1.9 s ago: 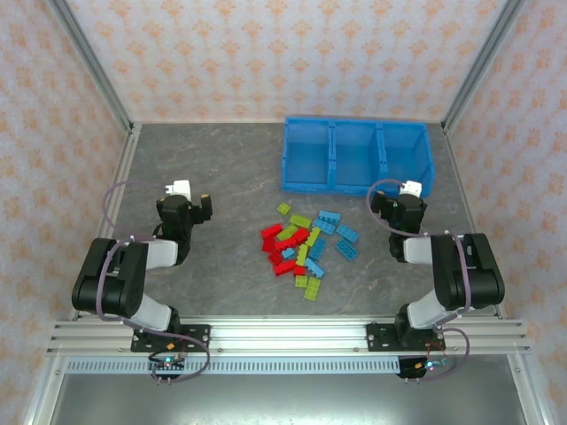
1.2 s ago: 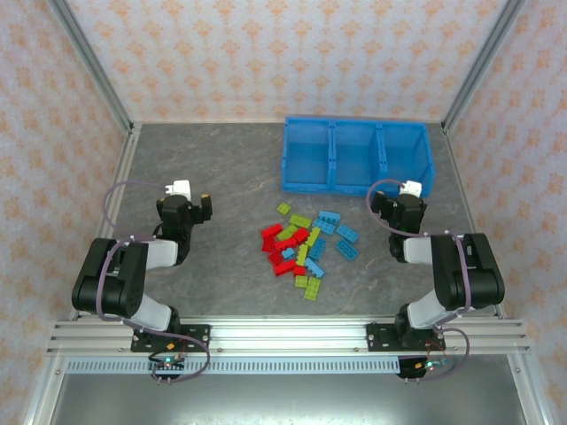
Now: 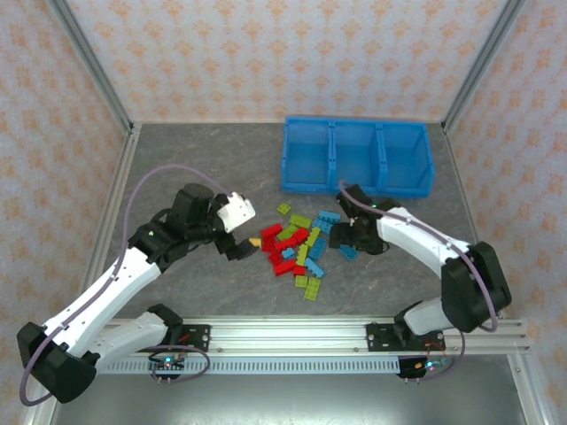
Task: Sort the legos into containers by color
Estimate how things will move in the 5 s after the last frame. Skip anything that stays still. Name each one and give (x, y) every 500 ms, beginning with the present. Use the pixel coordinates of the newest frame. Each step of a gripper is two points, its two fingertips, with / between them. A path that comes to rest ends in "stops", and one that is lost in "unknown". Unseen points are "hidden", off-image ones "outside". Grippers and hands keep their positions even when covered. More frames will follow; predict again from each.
blue lego brick: (346, 250) (346, 250) hidden hidden (394, 179) hidden hidden hidden hidden (394, 179) (394, 179)
small green lego brick: (283, 208) (283, 208) (283, 208) (283, 208) (283, 208) hidden hidden hidden hidden (352, 182) hidden
robot's left gripper: (243, 207)/(259, 239) (247, 225)/(257, 259) (245, 225)/(255, 258) (237, 215)/(255, 245) (222, 195)/(252, 210) (266, 208)/(290, 207) (277, 209)/(289, 212) (285, 205)/(292, 206) (342, 158)/(349, 160) (340, 156)/(355, 162) (285, 162)/(302, 172)
robot's right gripper: (338, 243)/(367, 246) (342, 256)/(354, 256) (344, 247)/(353, 247) (393, 162)/(401, 165) (392, 157)/(408, 166) (348, 204)/(369, 212) (348, 216)/(370, 224) (348, 215)/(371, 223) (365, 203)/(387, 215) (367, 208)/(390, 221) (345, 218)/(368, 226)

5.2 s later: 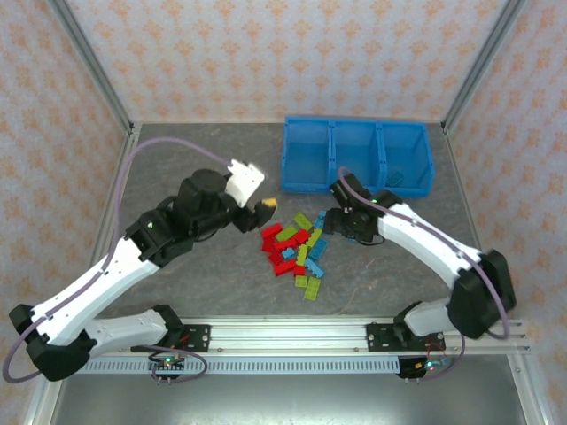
red lego brick: (271, 231) (271, 231) (271, 231) hidden hidden hidden hidden (302, 158) stops
robot's left gripper: (254, 182)/(274, 200) (238, 207)/(256, 240) (223, 199)/(245, 231) (228, 204)/(248, 236) (228, 204)/(247, 237) (228, 205)/(248, 237) (234, 207)/(252, 240) stops
robot's right gripper: (332, 227)/(357, 232) (305, 219)/(329, 223) (260, 233)/(289, 225) (262, 234)/(280, 227) (290, 172)/(310, 171) (290, 148)/(314, 148) (343, 199)/(373, 202) (335, 229)/(361, 227) (339, 236)/(354, 236) (359, 214)/(368, 216) (399, 151)/(406, 156)

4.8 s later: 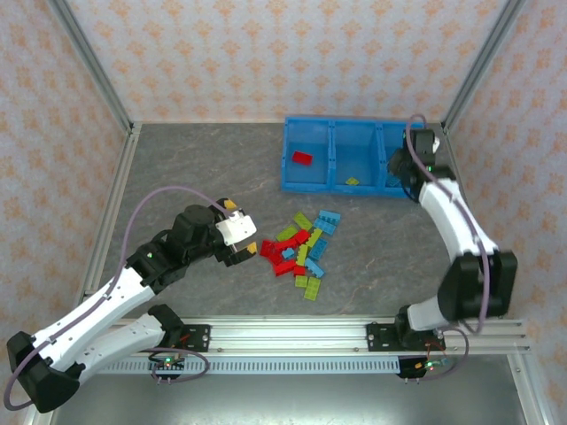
green lego brick: (302, 220) (302, 220) (302, 220) (301, 221) (301, 221) (299, 223) (305, 217) (326, 196) (346, 175) (343, 170) (343, 170)
long red lego brick: (285, 244) (285, 244) (285, 244) (285, 244) (285, 244) (279, 248) (273, 251) stops
small red lego brick: (301, 236) (301, 236) (301, 236) (301, 236) (301, 236) (295, 241) (290, 245) stops
robot's left gripper: (236, 208)/(253, 241) (235, 207)/(253, 240) (252, 183)/(283, 198) (288, 207)/(309, 203) (291, 222)/(307, 218) (295, 223)/(299, 223) (300, 197)/(304, 197) (349, 137)/(353, 137) (349, 139)/(361, 141) (296, 146)/(309, 156) (241, 212)/(257, 247)
robot's right gripper: (398, 162)/(405, 167) (395, 150)/(409, 160) (354, 181)/(372, 191) (349, 220)/(367, 232) (351, 220)/(371, 232) (352, 219)/(371, 232) (356, 220)/(376, 234) (380, 214)/(399, 230) (380, 215)/(400, 231) (346, 223)/(370, 234) (315, 216)/(346, 221)

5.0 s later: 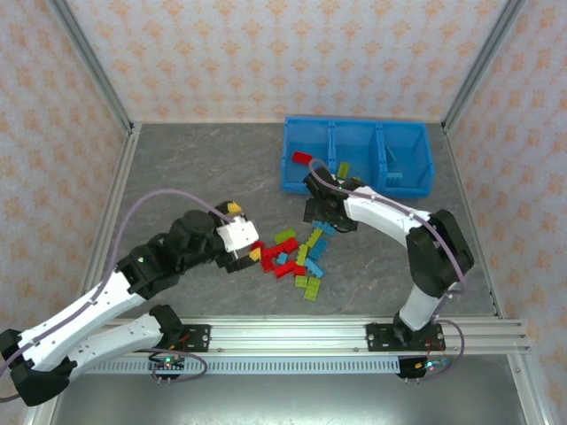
blue lego brick: hidden (329, 217) hidden hidden hidden hidden hidden hidden hidden (397, 162) (397, 162)
small red lego brick: (257, 248) (257, 248) (257, 248) (257, 248) (257, 248) (257, 248) (257, 248) hidden hidden (301, 161) (300, 161)
robot's left gripper: (241, 210)/(258, 246) (242, 215)/(257, 251) (241, 215)/(256, 250) (239, 212)/(255, 246) (227, 195)/(255, 220) (238, 226)/(261, 229) (252, 242)/(265, 244) (259, 231)/(267, 233) (306, 147)/(314, 148) (307, 132)/(320, 134) (255, 146)/(270, 150)
robot's right gripper: (315, 216)/(346, 221) (320, 213)/(341, 217) (339, 200)/(355, 206) (401, 149)/(414, 160) (396, 149)/(415, 170) (329, 204)/(354, 214) (324, 215)/(350, 225) (327, 214)/(353, 224) (334, 204)/(361, 216) (343, 201)/(371, 214) (339, 206)/(367, 220)

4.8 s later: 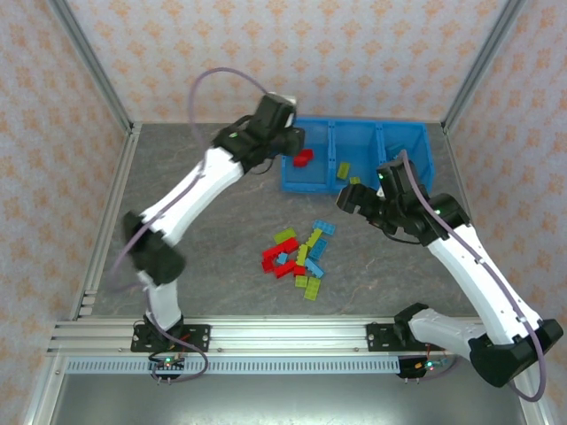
blue lego brick: (324, 227) (324, 227) (324, 227) (323, 227) hidden hidden hidden (401, 174) stops
robot's left gripper: (284, 134)/(298, 136) (237, 196)/(252, 211) (226, 222)/(245, 257) (225, 225)/(243, 260) (227, 222)/(246, 257) (227, 226)/(246, 259) (241, 207)/(268, 228) (301, 210)/(319, 216) (312, 230)/(323, 234) (316, 229)/(322, 231) (353, 162)/(359, 165)
robot's right gripper: (344, 201)/(372, 214) (323, 214)/(351, 227) (310, 219)/(337, 229) (320, 220)/(336, 226) (390, 164)/(404, 176) (396, 151)/(415, 169) (372, 170)/(396, 188) (343, 228)/(368, 240) (343, 235)/(369, 247) (344, 234)/(370, 246) (358, 222)/(385, 235)

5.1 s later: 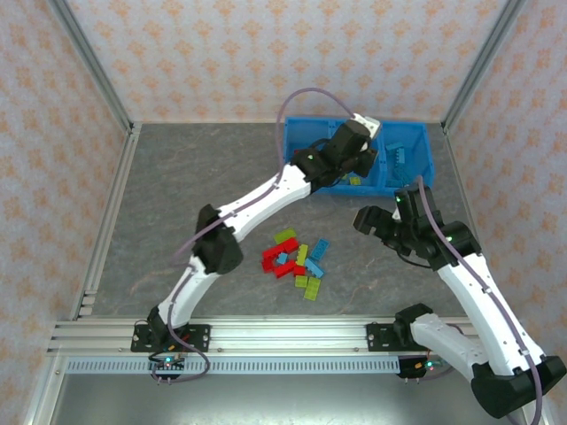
green lego brick: hidden (353, 173) (356, 160) stops
blue lego brick: (317, 249) (317, 249) (317, 249) (330, 244) (344, 240) (357, 236) hidden (394, 160) (392, 155) stops
robot's left gripper: (362, 149)/(369, 151) (353, 147)/(364, 154) (328, 147)/(338, 155) (258, 208)/(267, 229) (252, 224)/(259, 254) (248, 221)/(257, 251) (244, 218)/(255, 248) (242, 214)/(258, 250) (242, 199)/(274, 213) (257, 243)/(272, 249) (262, 253)/(272, 257)
robot's right gripper: (360, 221)/(387, 235) (366, 222)/(394, 236) (351, 228)/(376, 240) (313, 246)/(338, 255) (321, 251)/(335, 256) (357, 228)/(365, 233) (405, 160)/(411, 166) (398, 156)/(414, 170) (342, 200)/(365, 209) (330, 229)/(355, 235) (332, 228)/(357, 235)

